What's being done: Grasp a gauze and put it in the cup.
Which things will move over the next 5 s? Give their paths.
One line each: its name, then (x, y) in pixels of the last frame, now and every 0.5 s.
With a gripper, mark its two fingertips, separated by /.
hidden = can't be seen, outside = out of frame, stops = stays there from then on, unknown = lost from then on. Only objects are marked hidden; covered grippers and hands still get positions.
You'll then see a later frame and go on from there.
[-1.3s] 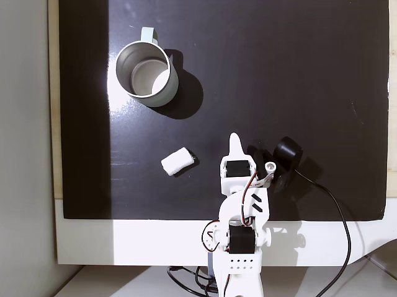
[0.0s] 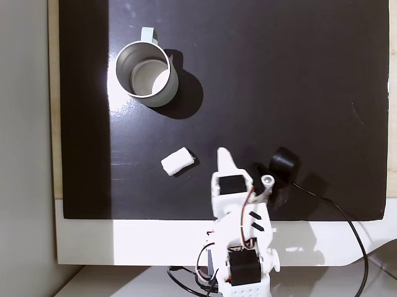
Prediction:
gripper: (222, 149)/(223, 148) (199, 161)/(203, 132) (193, 165)/(194, 134) (181, 169)/(177, 141) (178, 174)/(174, 149) (175, 172)/(174, 167) (165, 164)/(164, 159) (156, 129)/(155, 123) (151, 83)/(151, 77) (132, 77)/(131, 71) (129, 79)/(126, 61)

